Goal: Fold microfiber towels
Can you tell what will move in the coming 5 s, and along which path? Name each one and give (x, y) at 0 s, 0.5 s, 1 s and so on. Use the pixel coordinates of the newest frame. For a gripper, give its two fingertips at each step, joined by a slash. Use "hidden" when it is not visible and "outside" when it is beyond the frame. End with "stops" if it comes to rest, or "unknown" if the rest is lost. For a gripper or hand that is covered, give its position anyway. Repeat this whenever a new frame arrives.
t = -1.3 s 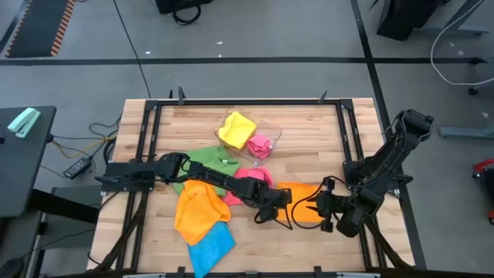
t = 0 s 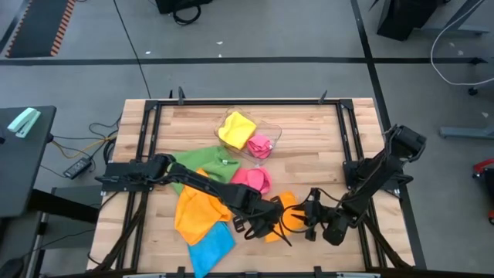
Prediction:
orange microfiber towel: (283, 216) (285, 221) (287, 226) (289, 229) (290, 229) (293, 227) stops
robot's left gripper: (266, 221)/(266, 221) (268, 227)/(268, 227) (280, 224)/(279, 224) (288, 217)/(287, 218) (290, 216)/(289, 216) (293, 211)/(289, 216) (293, 213)/(290, 217) (289, 216)/(286, 219) (281, 243)/(278, 245) (294, 244)/(293, 245) (306, 240)/(305, 241)
robot's right gripper: (291, 214)/(292, 209) (283, 223)/(284, 217) (283, 225)/(283, 220) (283, 226)/(284, 220) (284, 226)/(284, 220) (290, 229)/(290, 223) (306, 224)/(306, 219) (312, 227)/(311, 221) (309, 219)/(309, 213) (313, 223)/(313, 217) (310, 224)/(310, 218)

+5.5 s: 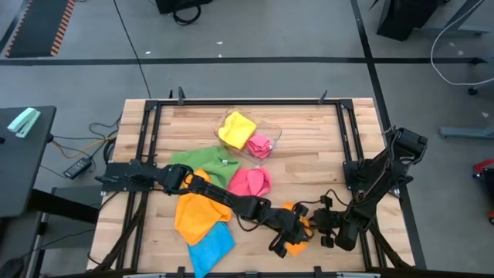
orange microfiber towel: (293, 228) (294, 227) (294, 228) (294, 229) (295, 225) (296, 221) (297, 218) stops
robot's left gripper: (310, 236)/(309, 239) (308, 239)/(305, 246) (299, 232)/(297, 236) (296, 223)/(295, 226) (297, 224)/(295, 226) (295, 228)/(294, 230) (296, 231)/(295, 233) (295, 216)/(295, 219) (290, 215)/(290, 217) stops
robot's right gripper: (308, 225)/(308, 219) (309, 222)/(309, 216) (318, 229)/(317, 223) (307, 245)/(305, 238) (301, 247)/(298, 239) (305, 238)/(305, 237) (310, 226)/(310, 226) (314, 221)/(313, 219) (310, 222)/(309, 218) (309, 223)/(308, 219) (318, 219)/(317, 213)

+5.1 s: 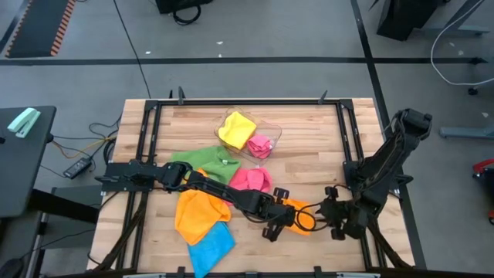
orange microfiber towel: (296, 215) (294, 215) (296, 203) (298, 173) (292, 167) (293, 179) (295, 183) (295, 184) (296, 184) (301, 195) (308, 207)
robot's left gripper: (286, 215)/(285, 217) (281, 212)/(280, 213) (276, 208)/(276, 210) (269, 202)/(268, 203) (262, 205)/(261, 206) (267, 210)/(267, 212) (270, 205)/(269, 206) (268, 206)/(268, 207) (268, 206)/(268, 207) (267, 206)/(267, 207) (263, 210)/(263, 210)
robot's right gripper: (316, 220)/(315, 213) (308, 228)/(307, 220) (310, 227)/(310, 226) (308, 176)/(308, 176) (301, 166)/(301, 165) (310, 199)/(310, 197) (317, 198)/(317, 191) (322, 198)/(317, 186) (319, 192)/(310, 182) (311, 192)/(307, 188) (310, 198)/(310, 197)

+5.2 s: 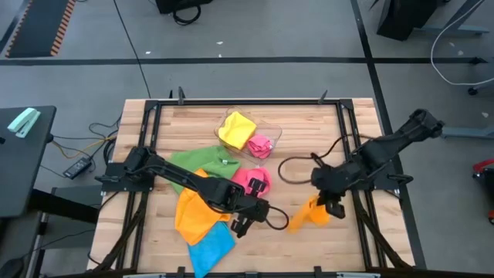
orange microfiber towel: (310, 212) (304, 207) (297, 202) (290, 197) (291, 197) (293, 198) (286, 210) (278, 222) stops
robot's left gripper: (261, 209)/(260, 210) (261, 209)/(261, 209) (260, 210)/(259, 211) (263, 212)/(263, 213) (274, 220)/(273, 223) (286, 216)/(285, 220) (263, 225)/(262, 227) (274, 234)/(273, 235) (267, 237)/(265, 242) (295, 226)/(294, 235) (290, 222)/(290, 228)
robot's right gripper: (316, 205)/(316, 204) (322, 145)/(322, 144) (311, 185)/(311, 184) (294, 221)/(294, 214) (303, 207)/(303, 197) (312, 200)/(313, 190) (306, 205)/(307, 194) (302, 207)/(302, 196) (302, 207)/(302, 197) (312, 215)/(311, 205) (316, 223)/(315, 213)

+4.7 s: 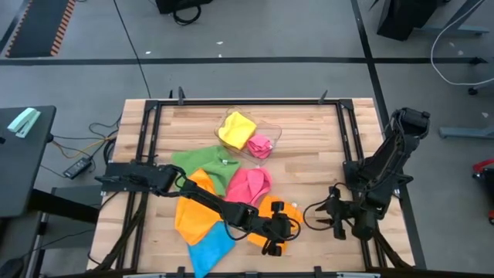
robot's right gripper: (316, 220)/(315, 210) (315, 223)/(314, 213) (315, 222)/(314, 212) (315, 223)/(314, 212) (315, 223)/(314, 212) (315, 223)/(314, 213) (315, 223)/(314, 213) (314, 227)/(312, 217) (305, 240)/(303, 230) (295, 240)/(294, 229) (293, 237)/(292, 227)

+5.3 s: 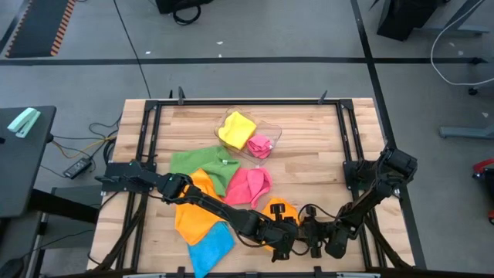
robot's left gripper: (293, 229)/(293, 230) (272, 214)/(272, 215) (250, 204)/(250, 205) (251, 205)/(253, 212) (264, 213)/(265, 224) (266, 212)/(264, 224) (263, 207)/(261, 214) (263, 208)/(263, 208) (273, 213)/(273, 214) (274, 225)/(273, 225) (274, 228)/(274, 229)
robot's right gripper: (294, 239)/(293, 228) (297, 240)/(296, 230) (306, 240)/(305, 230) (315, 242)/(314, 231) (307, 232)/(306, 222) (307, 233)/(307, 222) (307, 233)/(306, 223) (307, 234)/(307, 223) (298, 222)/(298, 211) (284, 219)/(281, 204) (282, 236)/(275, 221)

